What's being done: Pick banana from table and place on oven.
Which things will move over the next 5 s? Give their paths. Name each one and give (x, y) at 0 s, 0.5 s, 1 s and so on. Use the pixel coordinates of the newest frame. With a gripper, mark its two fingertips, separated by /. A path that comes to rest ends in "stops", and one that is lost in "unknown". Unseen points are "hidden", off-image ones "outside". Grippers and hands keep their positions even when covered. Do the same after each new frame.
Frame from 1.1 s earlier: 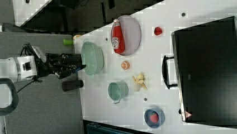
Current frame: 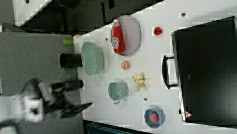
peeled toy banana: (139, 82) (139, 82) (139, 82) (139, 82) (137, 79) (134, 76) (124, 75) (114, 74) (112, 74) (153, 75) (194, 75)
black robot gripper: (93, 103)/(81, 84) (114, 91)/(104, 76) (130, 87)/(121, 75) (142, 90)/(133, 80) (140, 85)/(133, 79) (137, 82)/(131, 78) (127, 82)/(120, 78) (118, 83)/(109, 77) (117, 83)/(107, 77) (157, 84)/(147, 78) (197, 86)/(187, 79)

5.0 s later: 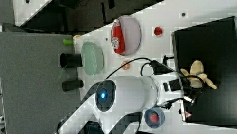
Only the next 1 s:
black robot gripper: (201, 86)/(191, 80) (192, 88)/(179, 77) (185, 89)/(170, 74)

